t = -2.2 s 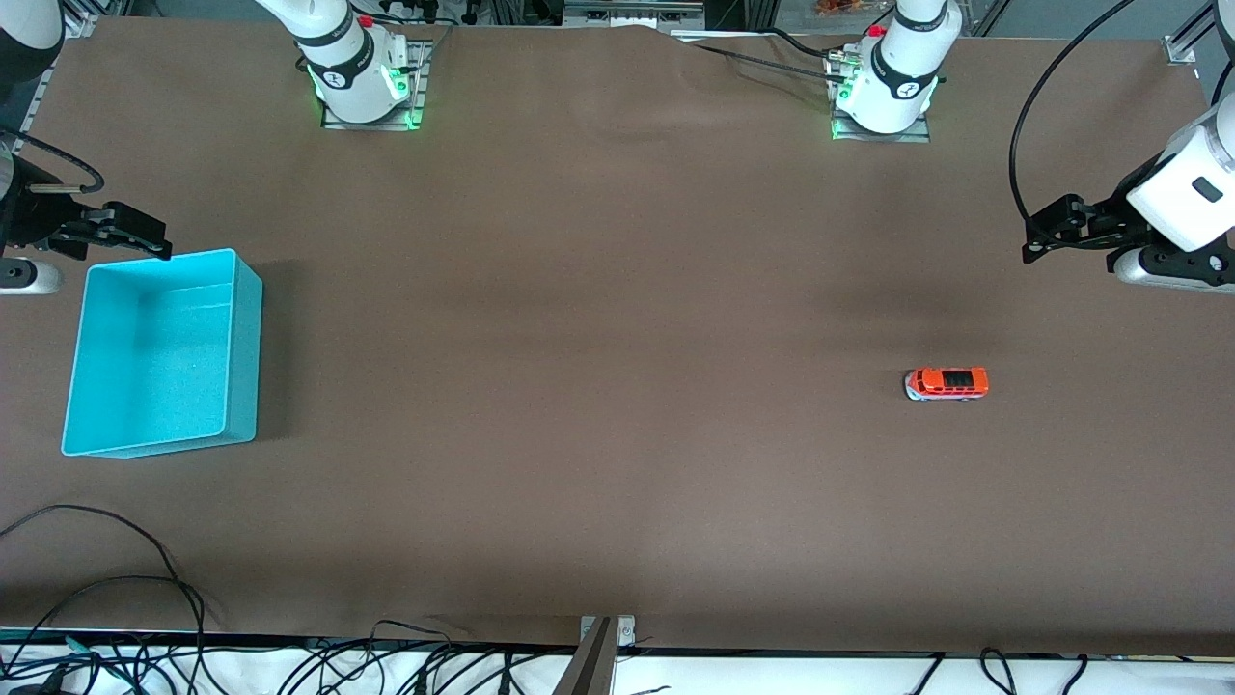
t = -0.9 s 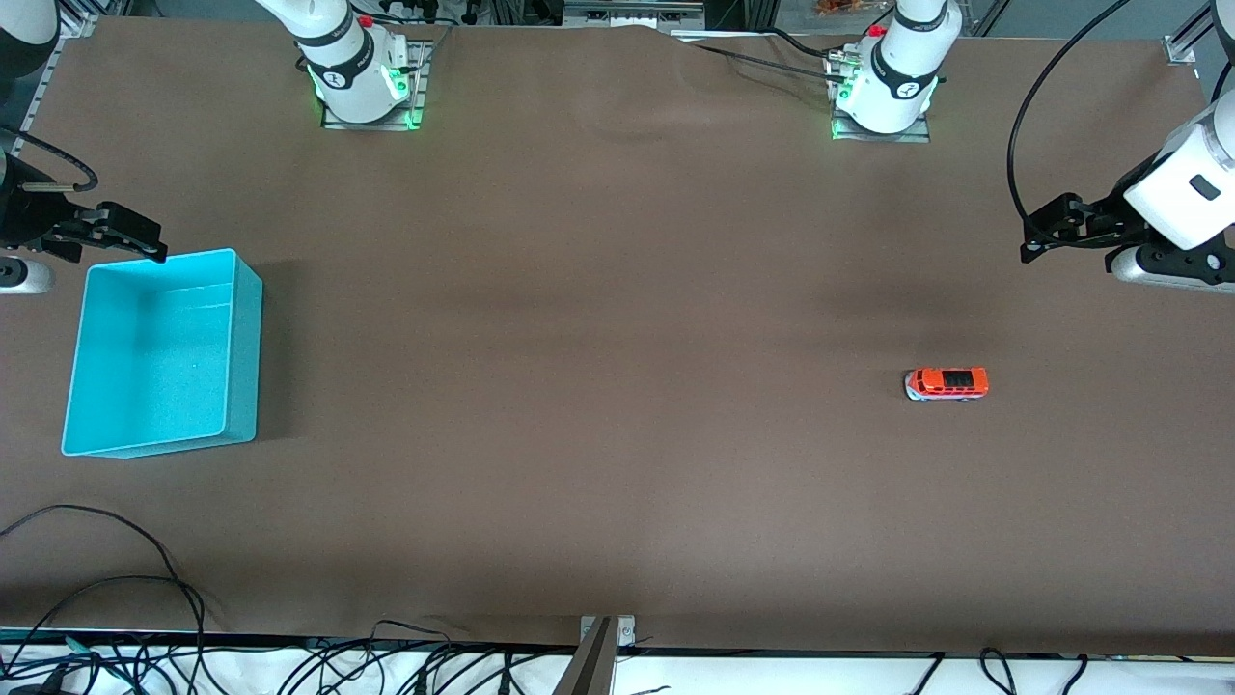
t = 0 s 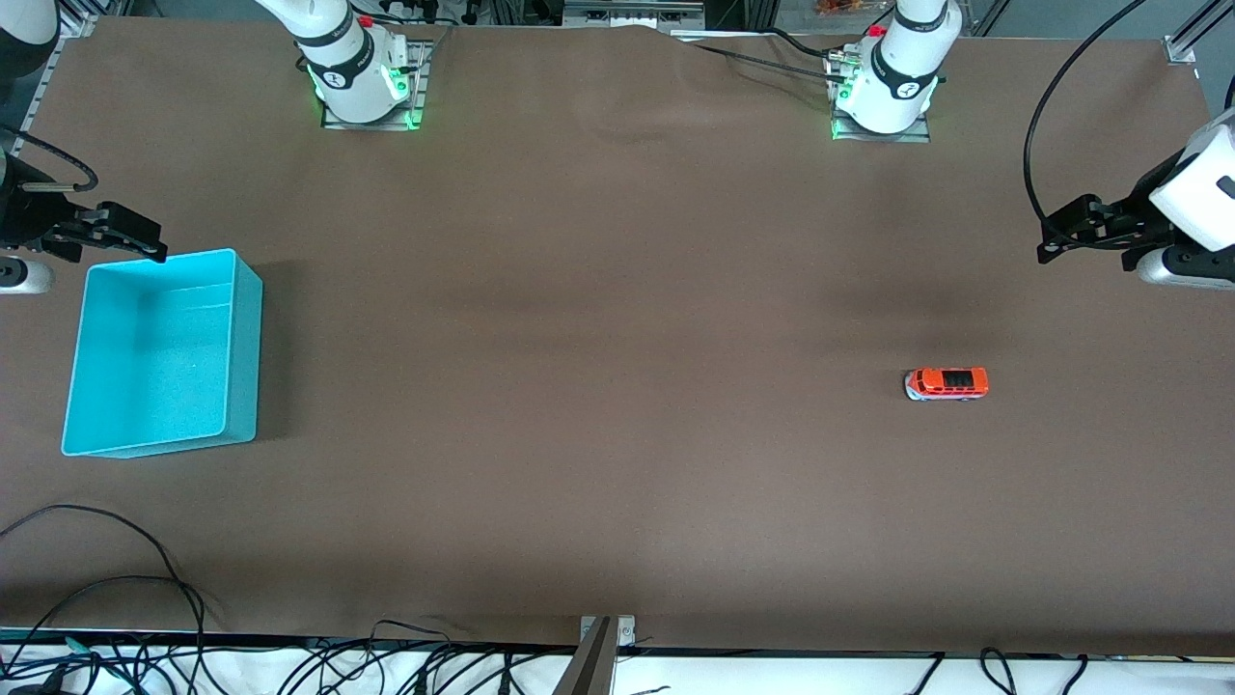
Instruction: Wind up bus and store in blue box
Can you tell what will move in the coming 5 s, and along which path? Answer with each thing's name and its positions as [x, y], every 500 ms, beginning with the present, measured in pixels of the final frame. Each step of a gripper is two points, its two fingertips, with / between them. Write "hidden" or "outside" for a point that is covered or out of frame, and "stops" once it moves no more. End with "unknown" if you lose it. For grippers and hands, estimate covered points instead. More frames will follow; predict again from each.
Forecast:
orange toy bus: [946, 384] [946, 384] [946, 384] [946, 384] [946, 384] [946, 384] [946, 384] [946, 381] [964, 379] [988, 378] [1011, 376]
robot's left gripper: [1044, 255]/[1121, 263] [1037, 256]/[1115, 266] [1032, 258]/[1101, 296] [1012, 300]/[1057, 353] [969, 336]/[992, 391] [951, 350]/[957, 402] [946, 358]/[951, 408] [943, 368]/[945, 395] [943, 367]/[945, 395] [968, 366]/[972, 393] [1009, 363]/[1013, 390]

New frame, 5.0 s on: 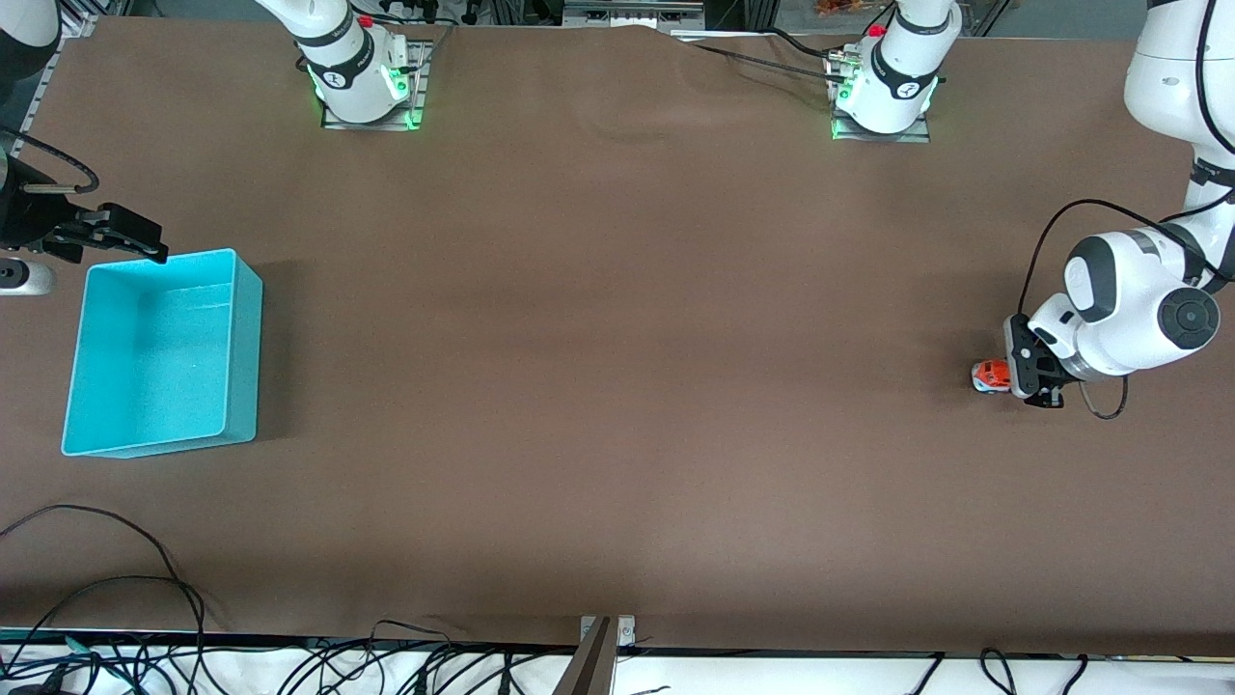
orange toy bus: [1011, 376] [1026, 375] [1041, 373] [980, 373] [901, 375] [728, 378] [509, 382] [346, 385] [295, 386] stops
robot's left gripper: [1009, 363]/[1013, 390] [1034, 362]/[1038, 389] [1044, 360]/[1049, 388] [1055, 354]/[1065, 403] [1067, 341]/[1085, 393] [1040, 313]/[1076, 359] [1025, 302]/[1077, 334] [1021, 296]/[1080, 328] [1044, 308]/[1114, 336] [1062, 267]/[1146, 285] [1076, 249]/[1162, 267]

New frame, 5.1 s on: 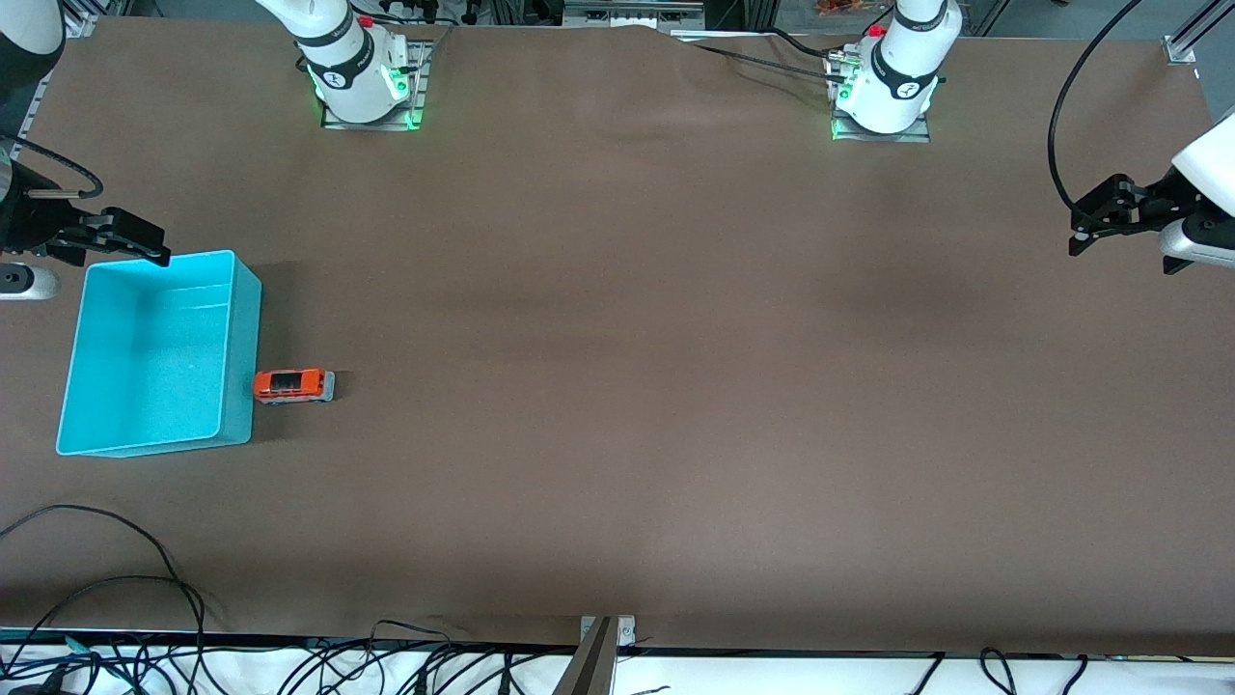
robot's left gripper: [1076, 249]/[1162, 266] [1059, 241]/[1140, 253] [1059, 239]/[1140, 250] [1064, 236]/[1145, 246] [1072, 235]/[1155, 245] [1074, 237]/[1156, 246] [1070, 238]/[1153, 248] [1066, 241]/[1148, 251] [1059, 242]/[1140, 253] stops
robot's right gripper: [83, 256]/[161, 256] [86, 257]/[163, 257] [112, 270]/[186, 269] [167, 297]/[233, 295] [210, 312]/[270, 309] [238, 322]/[294, 325] [270, 324]/[316, 344] [262, 335]/[292, 371] [262, 339]/[279, 381] [276, 346]/[291, 388] [270, 356]/[285, 398]

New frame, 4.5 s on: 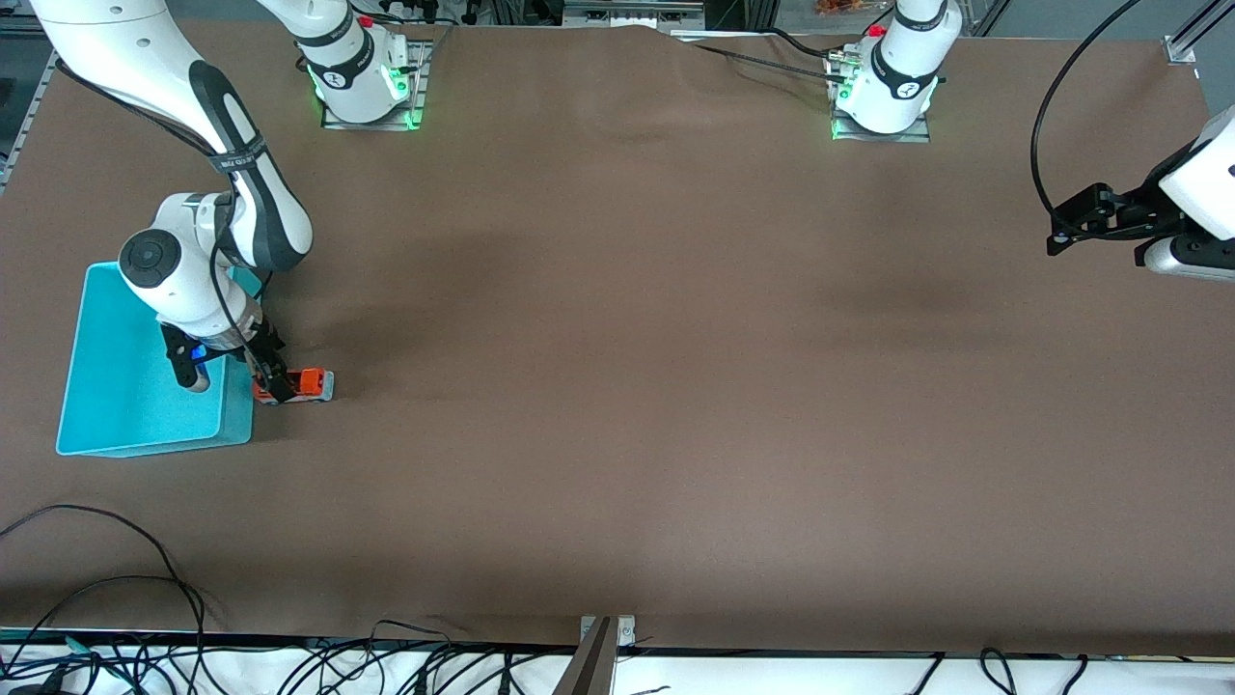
orange toy bus: [295, 386] [295, 386] [295, 386] [294, 387] [291, 384] [241, 349] [192, 324] [162, 325] [164, 342] [174, 353] [174, 353]
robot's right gripper: [276, 346]/[291, 388] [270, 356]/[285, 398] [276, 359]/[290, 400] [286, 370]/[298, 396] [287, 371]/[301, 394] [246, 335]/[270, 355] [182, 313]/[215, 322] [140, 312]/[175, 313] [149, 333]/[183, 332] [162, 346]/[195, 345] [161, 346]/[200, 345]

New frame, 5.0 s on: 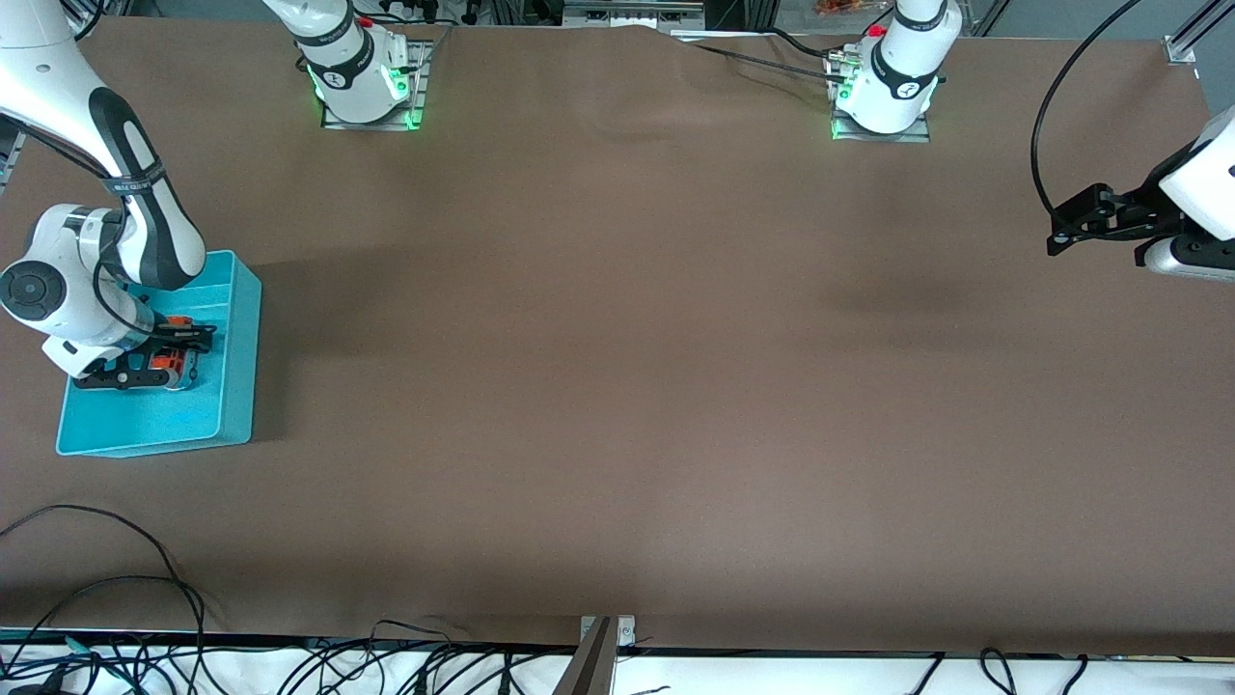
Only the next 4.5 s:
robot's right gripper: [161, 346]/[200, 345] [154, 346]/[209, 344] [115, 328]/[177, 327] [99, 299]/[166, 301] [113, 279]/[179, 285] [186, 287]/[249, 298] [162, 272]/[230, 284] [132, 263]/[202, 273] [102, 252]/[176, 261] [104, 256]/[178, 260]

